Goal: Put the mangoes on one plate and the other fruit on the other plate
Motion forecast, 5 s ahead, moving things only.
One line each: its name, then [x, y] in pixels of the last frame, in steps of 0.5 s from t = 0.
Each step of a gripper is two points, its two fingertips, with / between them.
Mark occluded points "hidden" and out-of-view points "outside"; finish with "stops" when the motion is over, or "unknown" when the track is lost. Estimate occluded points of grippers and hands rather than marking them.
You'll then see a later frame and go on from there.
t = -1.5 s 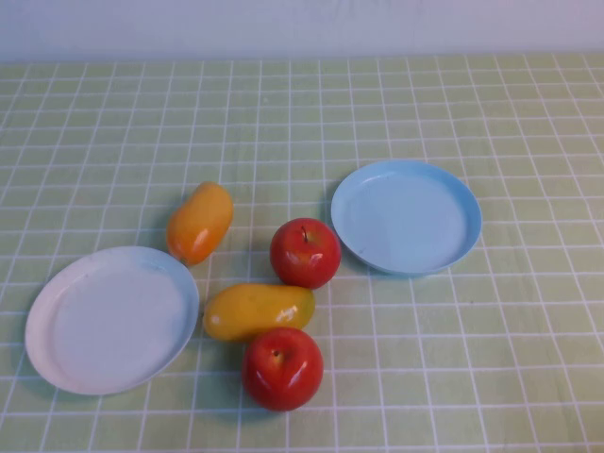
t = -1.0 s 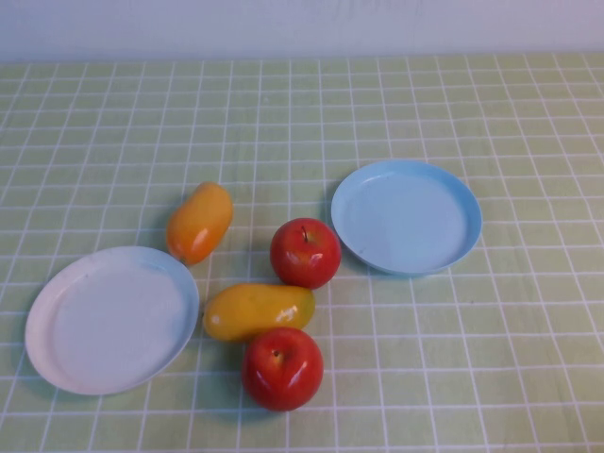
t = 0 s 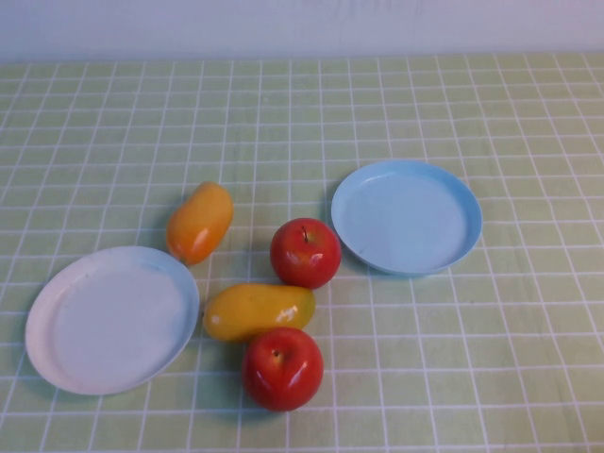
large red apple: [282, 369] [282, 369] [282, 369] [282, 369] [282, 369] [282, 369] [282, 369] [283, 368] [213, 348] [96, 317] [71, 318]
robot's left gripper: outside outside [89, 320]/[89, 320] [230, 353]/[230, 353] [259, 341]/[306, 391] [260, 342]/[306, 390] [267, 326]/[313, 373] [269, 333]/[313, 379] [252, 336]/[290, 380] [62, 279]/[119, 299] [47, 299]/[104, 313]

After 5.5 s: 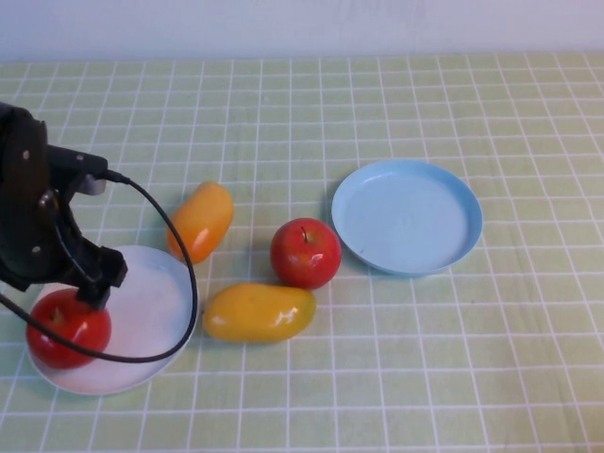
red apple: [306, 253] [306, 253] [306, 253] [306, 253] [306, 251] [306, 249] [279, 235] [214, 198] [153, 276] [149, 284] [146, 292]
robot's left gripper: [34, 285]/[100, 302] [133, 237]/[196, 263] [270, 222]/[319, 257] [292, 208]/[340, 243] [281, 218]/[329, 249] [283, 226]/[330, 255] [283, 231]/[325, 257] [196, 175]/[244, 206] [113, 284]/[162, 313] [129, 274]/[182, 302] [117, 271]/[172, 298]

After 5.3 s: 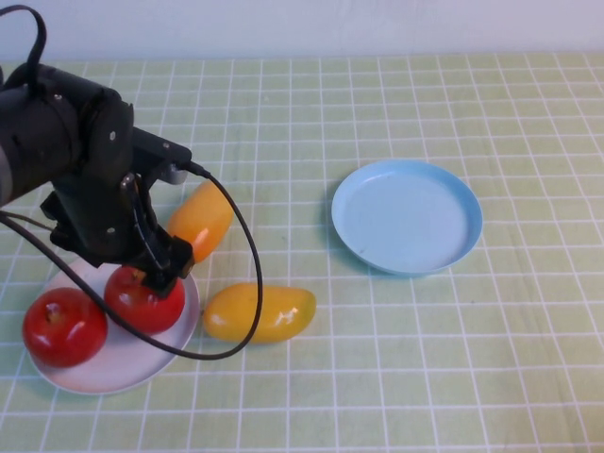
red apple: [144, 296] [154, 307] stops
robot's left gripper: [108, 261]/[165, 288] [93, 229]/[158, 253] [24, 346]/[39, 350] outside outside outside outside stops

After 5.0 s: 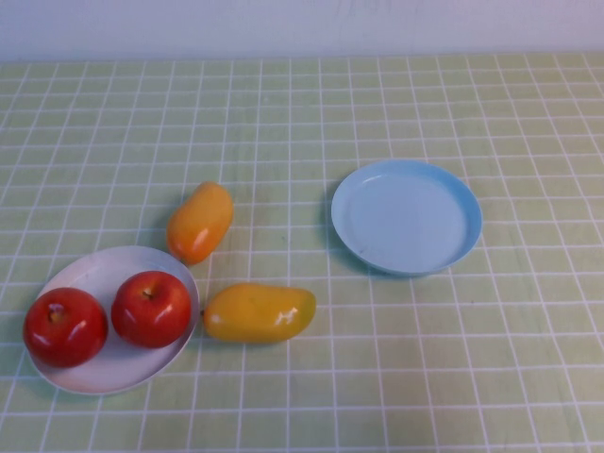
yellow mango: [259, 312] [259, 312] [259, 312] [256, 315] [252, 318] [293, 258] [361, 180] [371, 212] [372, 219] [370, 221] [367, 222]
robot's right gripper: outside [440, 291]/[441, 291] [287, 324]/[287, 292] [275, 350]/[268, 284] [264, 352]/[261, 291] [266, 319]/[268, 269] [372, 204]/[412, 183] [355, 237]/[396, 227] [357, 219]/[411, 207] [284, 167]/[339, 161] [170, 181]/[225, 183]

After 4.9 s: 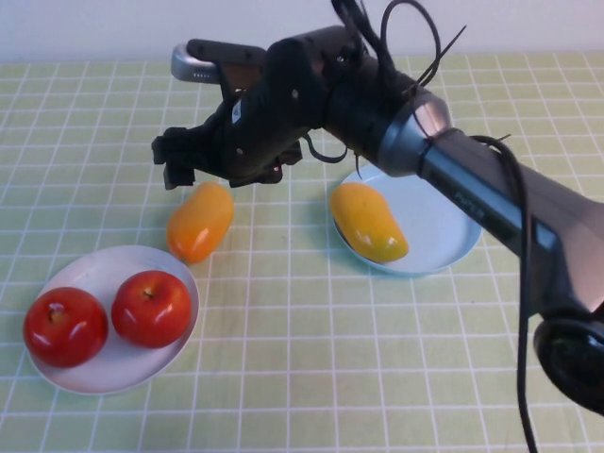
orange mango: [200, 223] [200, 223] [205, 218] [221, 168] [238, 119] [332, 124] [437, 174] [436, 197] [436, 213] [445, 217] [450, 219]
robot's right gripper: [172, 178]/[227, 179] [178, 188]/[230, 191] [179, 221]/[229, 222] [182, 233]/[227, 228] [211, 136]/[261, 130] [255, 69]/[310, 53] [402, 190]/[458, 176] [403, 217]/[451, 211] [400, 229]/[458, 222] [461, 181]/[511, 176] outside

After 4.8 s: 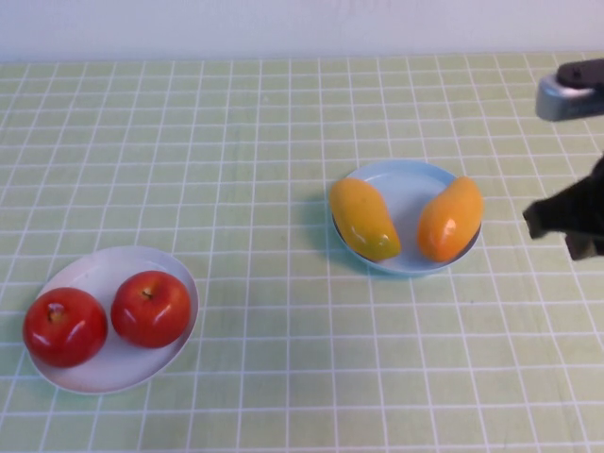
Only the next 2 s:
robot's right gripper: [573, 238]/[576, 238] outside outside outside outside

